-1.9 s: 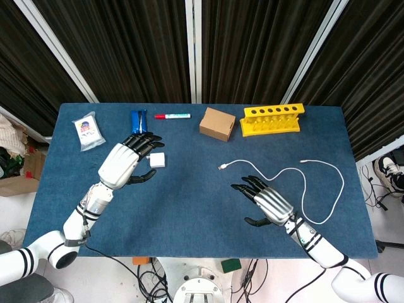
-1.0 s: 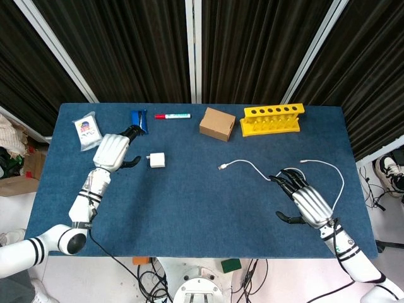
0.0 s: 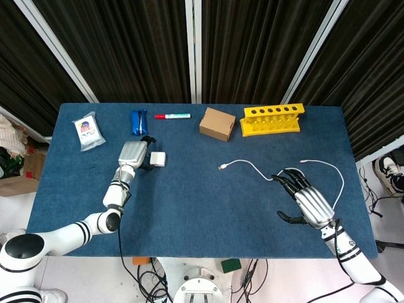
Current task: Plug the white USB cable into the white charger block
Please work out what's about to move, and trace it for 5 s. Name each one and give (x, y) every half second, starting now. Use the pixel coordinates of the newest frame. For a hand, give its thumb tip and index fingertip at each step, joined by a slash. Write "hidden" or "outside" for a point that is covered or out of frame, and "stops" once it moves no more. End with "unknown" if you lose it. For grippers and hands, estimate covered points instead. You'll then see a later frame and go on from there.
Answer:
white charger block: (158, 159) (157, 158) (157, 158) (157, 158) (157, 155) (156, 161) (149, 167) (147, 169) (146, 168) stops
left robot hand: (152, 168)/(155, 143) (151, 169)/(155, 148) (155, 169)/(159, 150) (155, 168)/(159, 149) (155, 164)/(157, 146) (154, 171)/(156, 152) (147, 178)/(149, 158) (146, 179)/(148, 160) (145, 179)/(146, 159) stops
right robot hand: (277, 212)/(271, 176) (278, 211)/(273, 175) (281, 211)/(276, 175) (281, 211)/(278, 174) (283, 209)/(279, 172) (261, 194)/(251, 165) (235, 175)/(225, 157) (227, 171)/(218, 157) (227, 170)/(218, 155) stops

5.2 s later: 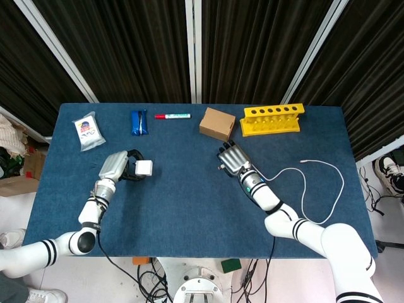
white charger block: (143, 168) (143, 168) (143, 165) (146, 163) (157, 164) (162, 161) (166, 158) (172, 156) stops
white USB cable: (302, 182) (302, 182) (299, 182) (299, 183) (295, 184) (290, 185) (284, 185) (281, 186) stops
left robot hand: (142, 179)/(143, 159) (141, 179)/(143, 159) (140, 176)/(143, 156) (143, 175)/(146, 155) (154, 176)/(157, 155) (158, 173)/(162, 151) (164, 170)/(167, 148) (170, 168)/(172, 147) (173, 169)/(175, 147) stops
right robot hand: (224, 169)/(218, 157) (223, 169)/(218, 157) (220, 164)/(217, 155) (223, 166)/(219, 157) (218, 169)/(215, 161) (208, 171)/(205, 163) (200, 166)/(198, 157) (194, 163)/(193, 154) (191, 162)/(190, 153) stops

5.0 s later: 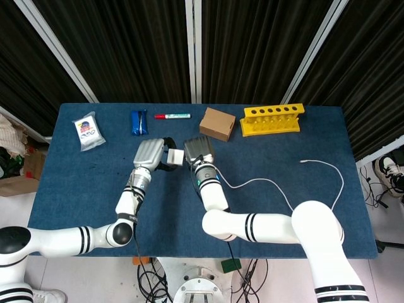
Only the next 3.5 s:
white charger block: (175, 157) (175, 158) (175, 158) (173, 158) (164, 159) (155, 163) (157, 160) (157, 160)
white USB cable: (278, 186) (277, 186) (276, 187) (275, 187) (269, 188) (263, 189) stops
left robot hand: (173, 169)/(175, 148) (173, 170)/(175, 149) (173, 170)/(176, 149) (172, 170)/(175, 149) (162, 171)/(166, 150) (150, 173)/(153, 153) (127, 172)/(129, 149) (78, 184)/(78, 160)
right robot hand: (188, 162)/(187, 153) (187, 163)/(186, 154) (186, 163)/(184, 154) (188, 164)/(185, 150) (198, 168)/(193, 131) (228, 168)/(222, 128) (274, 173)/(274, 132) (317, 189)/(323, 150)

